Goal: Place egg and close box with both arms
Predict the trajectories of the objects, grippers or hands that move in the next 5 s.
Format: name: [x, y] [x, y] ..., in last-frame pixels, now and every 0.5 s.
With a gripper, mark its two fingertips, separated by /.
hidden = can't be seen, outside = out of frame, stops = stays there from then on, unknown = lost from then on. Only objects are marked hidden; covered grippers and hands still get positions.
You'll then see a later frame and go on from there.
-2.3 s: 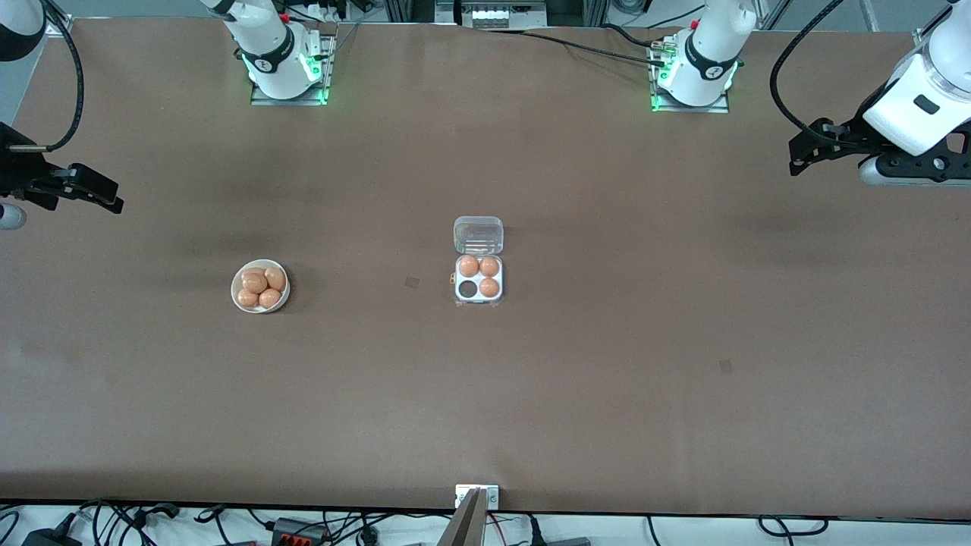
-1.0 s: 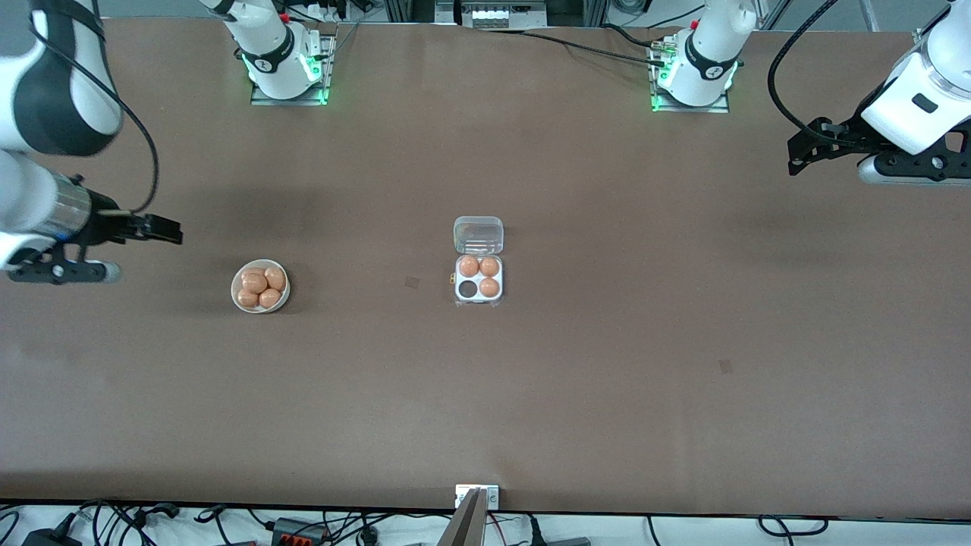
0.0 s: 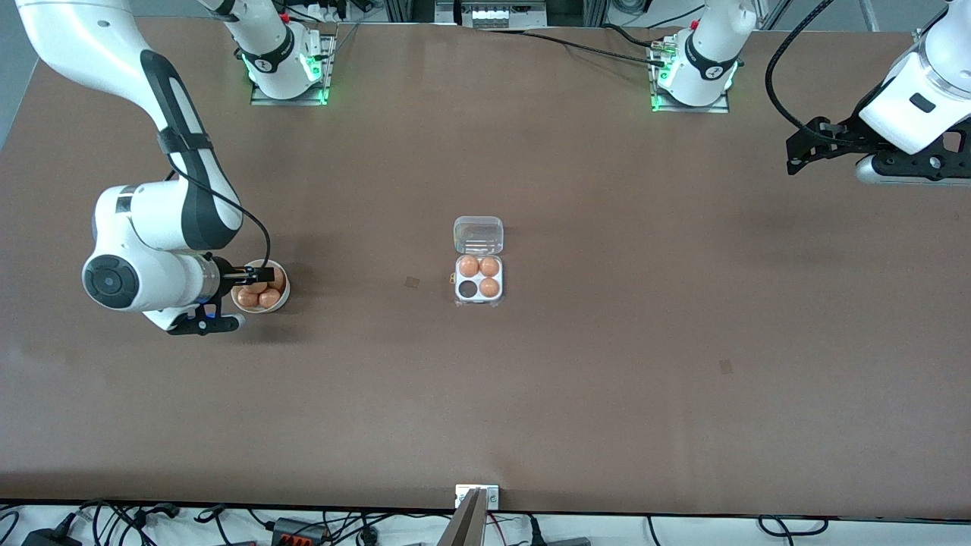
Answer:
brown egg: [255, 282] [255, 282] [255, 282] [255, 285] [305, 295] [396, 290] [451, 283] [467, 284] stops
robot's right gripper: [224, 277]/[267, 275] [231, 283]/[272, 281] [238, 282]/[270, 281] [237, 283]/[258, 282] [281, 297]/[303, 293] [382, 301]/[404, 295] [444, 287]/[465, 283] [449, 286]/[469, 282] [451, 284]/[470, 281] [453, 283]/[472, 280] [451, 281]/[483, 277]

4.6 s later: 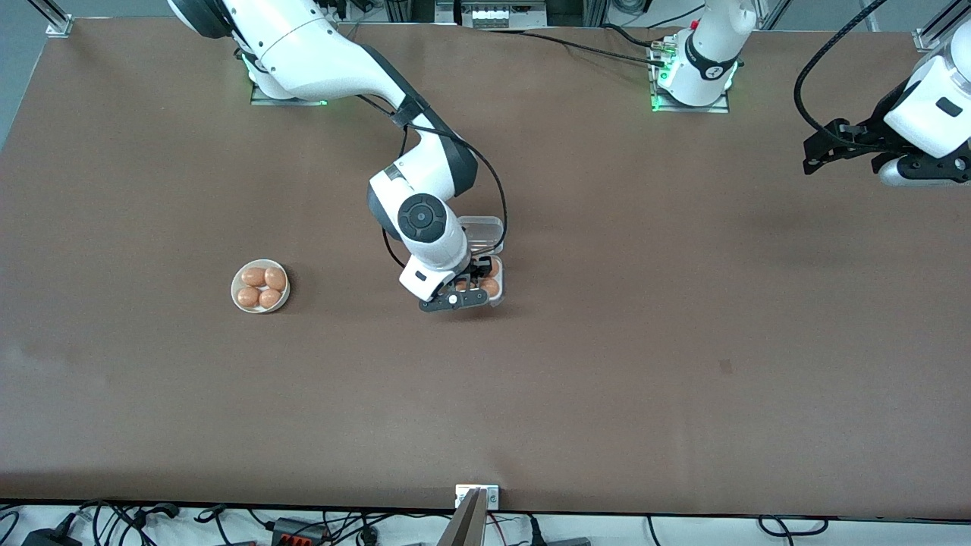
robot's left gripper: [808, 169]/[872, 168] [809, 169]/[873, 168] [808, 169]/[872, 168] [800, 159]/[862, 158] [791, 184]/[850, 183] [758, 147]/[783, 150] [679, 151]/[680, 151] [547, 143]/[548, 143] [502, 153]/[503, 153] [487, 200]/[488, 200] [470, 247]/[471, 247]
robot's right gripper: [453, 283]/[473, 280] [447, 284]/[487, 279] [340, 305]/[388, 307] [237, 309]/[287, 314] [189, 301]/[239, 310] [125, 290]/[178, 298] [52, 258]/[110, 263] [54, 231]/[113, 236] [60, 212]/[119, 217] [61, 204]/[120, 207] [53, 199]/[113, 201]

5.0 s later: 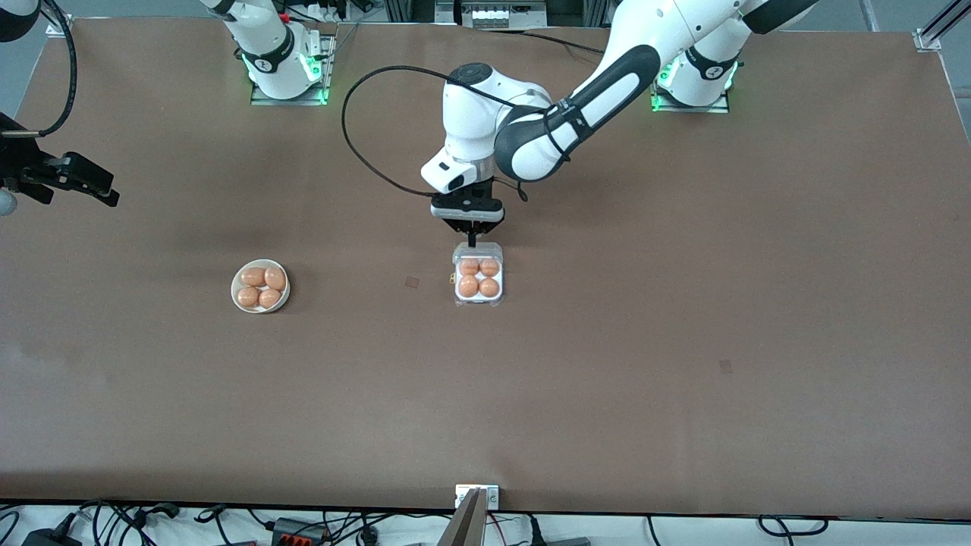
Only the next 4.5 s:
robot's left gripper: [471, 245]/[471, 245] [472, 252]/[473, 252] [485, 248]/[486, 248] [521, 190]/[521, 190] [561, 184]/[562, 184] [626, 193]/[628, 193] [693, 214]/[717, 220] [741, 200]/[798, 211] [810, 198]/[875, 201] [801, 191]/[865, 193]

